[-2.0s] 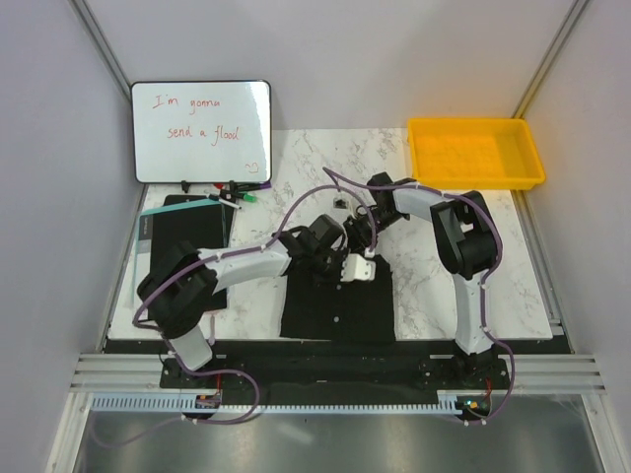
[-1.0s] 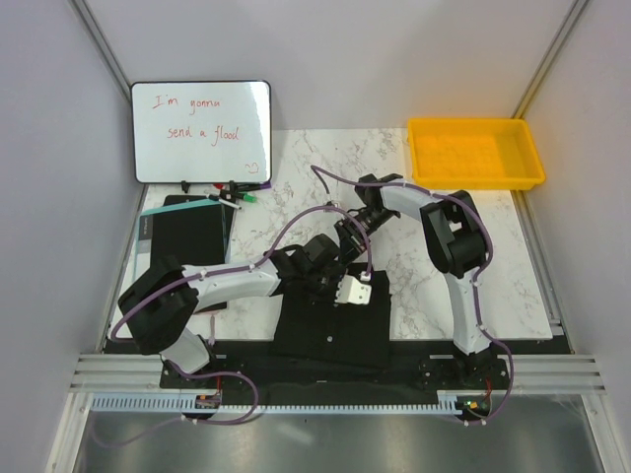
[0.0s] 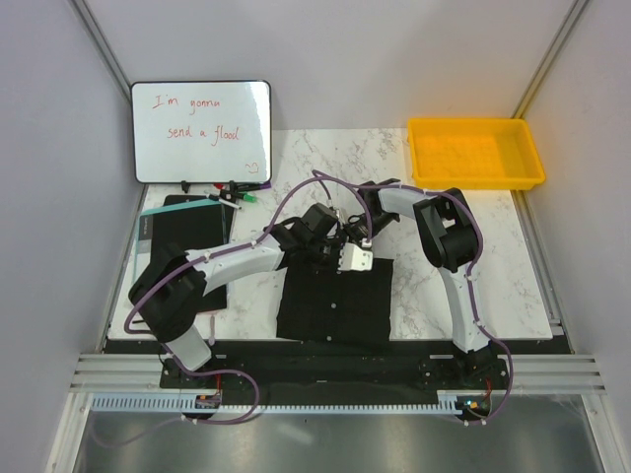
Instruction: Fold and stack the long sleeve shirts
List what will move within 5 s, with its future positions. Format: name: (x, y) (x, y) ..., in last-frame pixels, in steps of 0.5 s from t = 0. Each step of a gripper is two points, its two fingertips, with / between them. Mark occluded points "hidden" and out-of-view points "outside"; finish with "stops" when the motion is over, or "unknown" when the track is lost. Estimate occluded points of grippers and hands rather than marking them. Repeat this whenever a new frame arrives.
black button-up shirt: (335, 301) (334, 293) (334, 292) (334, 292) (334, 293) (329, 290) (323, 286) (324, 259) (324, 259) (328, 259) (332, 255)
robot's left gripper: (341, 262)/(341, 262) (334, 248)/(333, 261) (307, 229)/(311, 245) (305, 247)/(309, 260) (302, 255)/(303, 258) (294, 255)/(294, 255) (285, 256)/(285, 256) (292, 222)/(296, 225) (294, 223)/(308, 231) (306, 290)/(319, 280) (301, 289)/(313, 282)
robot's right gripper: (342, 273)/(342, 272) (338, 248)/(342, 243) (368, 212)/(377, 202) (370, 248)/(377, 241) (369, 260)/(370, 257) (362, 254)/(362, 254) (355, 250)/(355, 250) (359, 226)/(367, 222) (365, 227)/(381, 226) (330, 285)/(342, 293) (355, 259)/(371, 260)

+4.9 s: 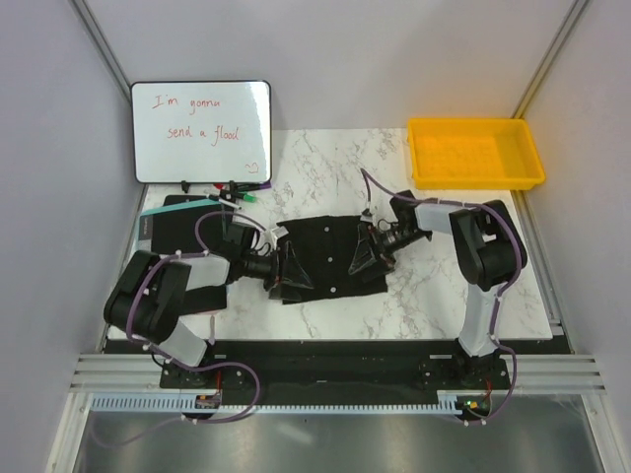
black button-up shirt: (330, 258) (338, 244) (342, 248) (360, 261) (362, 263) (362, 263) (363, 264) (363, 263) (348, 237) hidden (330, 210)
robot's left gripper: (301, 296)/(313, 285) (293, 208)/(311, 211) (295, 237)/(300, 239) (296, 259)/(312, 260) (296, 277)/(312, 266) (313, 262)/(325, 252) (324, 261)/(333, 252) (328, 257)/(328, 257) (325, 237)/(325, 237) (315, 142)/(315, 142) (332, 231)/(332, 231)
robot's right gripper: (350, 271)/(364, 279) (366, 221)/(384, 208) (371, 228)/(381, 222) (371, 233)/(377, 230) (368, 231)/(375, 226) (364, 236)/(370, 232) (365, 240)/(370, 237) (365, 240)/(370, 237) (378, 227)/(384, 224) (391, 220)/(397, 219) (414, 211)/(420, 211)

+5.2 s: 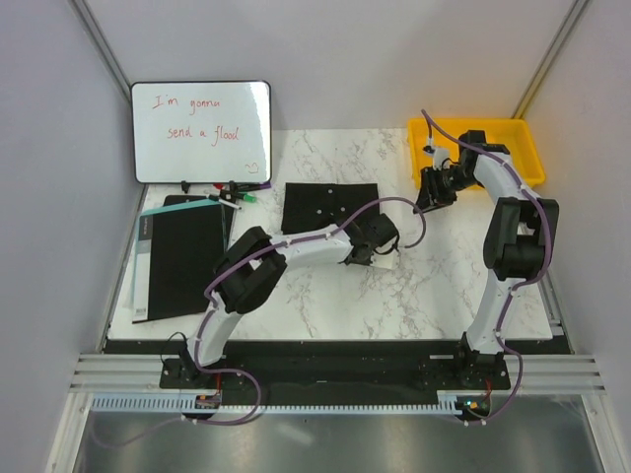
black button-up shirt: (330, 210) (338, 247) (341, 248) (356, 247) (375, 232) (362, 237) (358, 245) (355, 249) (338, 269) (333, 276) (332, 278)
robot's left gripper: (341, 247)/(341, 247) (349, 269)/(350, 295) (299, 300)/(302, 309) (310, 239)/(317, 245) (298, 234)/(310, 237) (295, 233)/(309, 234) (307, 205)/(319, 206) (329, 214)/(341, 216) (300, 204)/(312, 207) (306, 223)/(313, 229) (299, 240)/(306, 244)
robot's right gripper: (414, 211)/(421, 211) (386, 192)/(393, 189) (344, 226)/(347, 222) (365, 295)/(369, 291) (393, 219)/(397, 215) (392, 270)/(396, 266) (347, 229)/(352, 225) (384, 244)/(388, 241) (344, 302)/(348, 298) (376, 236)/(383, 229) (387, 251)/(391, 247)

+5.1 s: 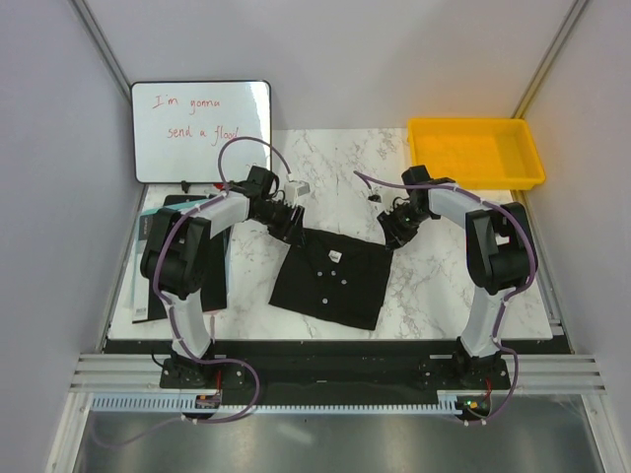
black button-up shirt: (332, 278) (333, 278) (333, 278) (333, 278) (332, 279) (333, 278) (335, 273) (333, 273) (333, 273) (334, 273) (365, 269)
robot's left gripper: (299, 242)/(306, 246) (323, 228)/(326, 240) (344, 233)/(342, 245) (347, 236)/(344, 247) (344, 244)/(343, 250) (345, 247)/(345, 247) (348, 236)/(348, 236) (340, 237)/(340, 237) (319, 207)/(321, 223) (303, 248)/(308, 256) (299, 238)/(312, 251)
robot's right gripper: (388, 250)/(391, 247) (386, 241)/(393, 236) (364, 227)/(367, 227) (354, 236)/(357, 236) (352, 242)/(355, 241) (352, 242)/(355, 241) (352, 242)/(355, 241) (353, 239)/(356, 238) (358, 220)/(368, 217) (351, 280)/(358, 277) (382, 266)/(390, 264)

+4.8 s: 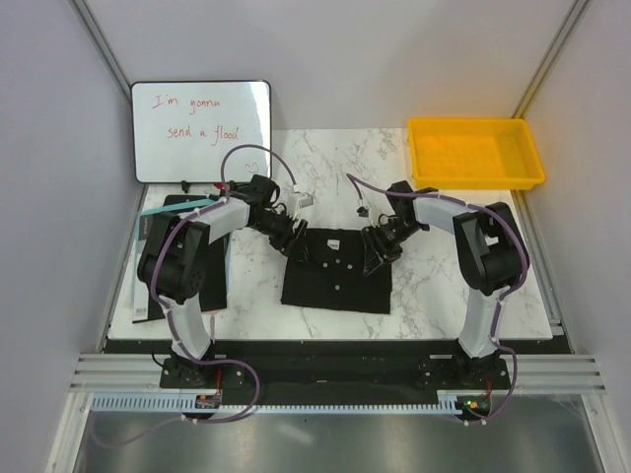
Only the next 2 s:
black button-up shirt: (337, 271) (424, 263) (495, 251) stops
robot's left gripper: (300, 252)/(309, 261) (295, 210)/(310, 229) (290, 211)/(307, 230) (273, 190)/(293, 204) (237, 202)/(262, 209)
robot's right gripper: (366, 274)/(373, 272) (438, 263)/(447, 261) (519, 255)/(531, 253) (494, 188)/(524, 177) (403, 211)/(429, 200)

